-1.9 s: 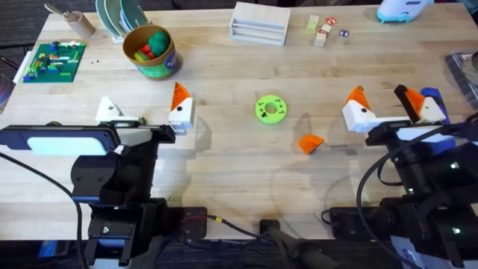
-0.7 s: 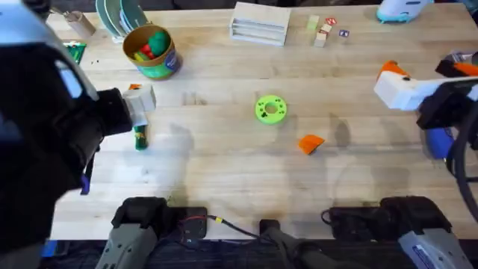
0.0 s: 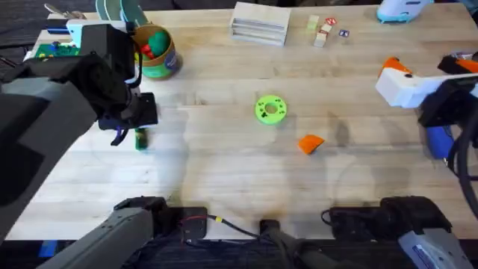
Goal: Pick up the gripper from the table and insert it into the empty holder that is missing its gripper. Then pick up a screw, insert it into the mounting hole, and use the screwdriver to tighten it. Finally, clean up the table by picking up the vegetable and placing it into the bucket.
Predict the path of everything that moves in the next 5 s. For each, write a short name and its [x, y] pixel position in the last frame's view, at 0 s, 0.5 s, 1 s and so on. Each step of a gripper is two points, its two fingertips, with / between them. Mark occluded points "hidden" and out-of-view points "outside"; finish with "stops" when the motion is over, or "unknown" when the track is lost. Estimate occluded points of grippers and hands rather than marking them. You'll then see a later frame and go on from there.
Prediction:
left gripper: [119, 120]/[139, 118] [86, 75]/[152, 67] [65, 42]/[150, 30] [53, 16]/[156, 0] [66, 24]/[170, 3] [116, 67]/[197, 55] [120, 76]/[199, 69] [156, 94]/[221, 101] [159, 94]/[224, 103] [167, 96]/[230, 110] [203, 106]/[254, 147]

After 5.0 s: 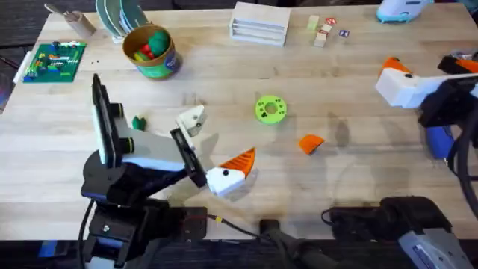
orange gripper fingertip: [311, 144] [311, 144] [311, 144] [309, 143] [305, 118] [287, 87] [253, 104] [220, 122] [215, 120] [212, 113] [205, 115]
right gripper: [393, 58]/[441, 61] [351, 102]/[391, 98] [302, 143]/[329, 132] [306, 143]/[319, 137] [306, 116]/[310, 118] [290, 81]/[293, 91] [259, 96]/[263, 106] [228, 111]/[234, 122] [224, 109]/[229, 120] [220, 101]/[226, 114] [205, 105]/[214, 119]

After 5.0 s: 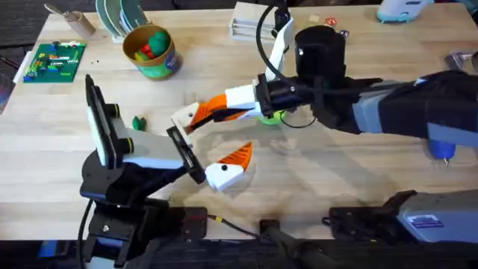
small black screw: hidden hidden hidden hidden [264, 114] hidden hidden hidden hidden hidden [270, 105]
left gripper: [197, 103]/[251, 142] [215, 108]/[251, 142] [226, 111]/[252, 144] [228, 112]/[253, 146] stops
right gripper: [205, 105]/[214, 119] [204, 105]/[215, 121] [212, 94]/[226, 110] [234, 66]/[254, 81] [255, 38]/[282, 52] [261, 73]/[281, 78] [263, 114]/[274, 110] [263, 116]/[269, 112] [265, 115]/[268, 112] [266, 110]/[270, 108] [268, 106]/[271, 103]

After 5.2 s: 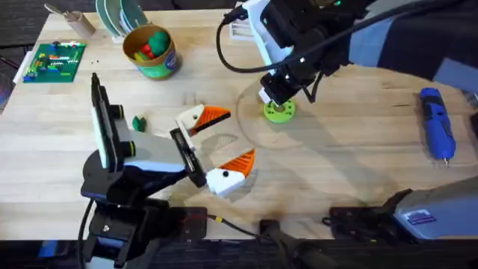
orange gripper fingertip: [209, 117] [209, 117] [209, 117] [209, 117] [209, 117] [209, 117] [209, 117] [209, 117] [209, 117] [211, 120] [216, 126]
small black screw: [270, 105] [261, 70] hidden hidden hidden hidden hidden hidden hidden [197, 120] [201, 127]
left gripper: [230, 114]/[254, 148] [230, 114]/[254, 148] [230, 114]/[254, 148] [230, 114]/[254, 148] [230, 114]/[254, 148] [230, 114]/[254, 148] [230, 114]/[254, 148] [230, 114]/[254, 148] [230, 114]/[254, 148] [232, 116]/[252, 145] [236, 122]/[248, 139]
right gripper: [268, 104]/[272, 102] [260, 69]/[264, 67] [201, 98]/[205, 96] [193, 111]/[197, 109] [193, 112]/[196, 110] [193, 115]/[196, 112] [193, 117]/[196, 114] [189, 119]/[201, 111] [211, 90]/[236, 72] [278, 51]/[309, 32] [349, 69]/[382, 61]

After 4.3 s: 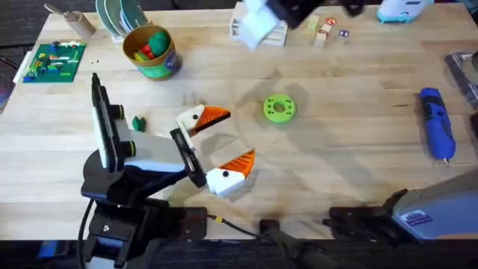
orange gripper fingertip: [209, 117] [214, 123] [219, 129] [223, 133] stops
small black screw: [195, 117] [199, 124] [203, 132] [205, 136] stops
blue electric screwdriver: [438, 125] [438, 125] [438, 125] [438, 125] [438, 125] [438, 125] [433, 123] [432, 114] [436, 55] [385, 25] [300, 12]
left gripper: [230, 114]/[254, 148] [234, 119]/[250, 141] [239, 125]/[245, 135] [241, 129]/[243, 131] stops
right gripper: [250, 43]/[280, 21] [321, 62]/[353, 50] [391, 81]/[425, 78] [420, 102]/[463, 107] [415, 110]/[455, 114] [412, 112]/[450, 114] [416, 108]/[446, 112] [421, 96]/[447, 105] [435, 25]/[460, 36] outside outside

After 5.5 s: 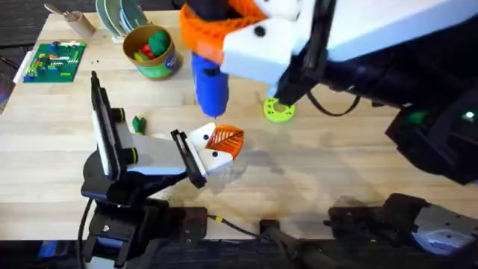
orange gripper fingertip: [223, 134] [223, 134] [223, 134] [223, 134] [223, 134] [223, 134] [223, 134] [223, 134] [223, 134] [221, 132] [212, 120]
small black screw: [206, 137] [206, 137] [206, 137] [206, 137] [206, 137] [206, 137] [206, 137] [205, 136] [205, 136] [205, 134] [197, 120]
blue electric screwdriver: [208, 41] [184, 58] [185, 56] [186, 54] [185, 56] [183, 62] [179, 61] [212, 32] hidden hidden hidden
left gripper: [243, 131]/[244, 133] [243, 131]/[244, 133] [243, 131]/[244, 133] [243, 131]/[244, 133] [243, 131]/[244, 133] [243, 131]/[244, 133] [242, 130]/[244, 132] [242, 129]/[243, 132] [242, 129]/[243, 132] [241, 128]/[244, 134] [233, 116]/[253, 147]
right gripper: [183, 7]/[217, 0] [158, 43]/[190, 15] [159, 41]/[191, 12] [159, 39]/[192, 9] [159, 43]/[190, 14] [157, 51]/[187, 22] [154, 51]/[183, 23] [190, 19]/[219, 7] [272, 38]/[285, 26] [308, 81]/[312, 46] [302, 95]/[310, 50]

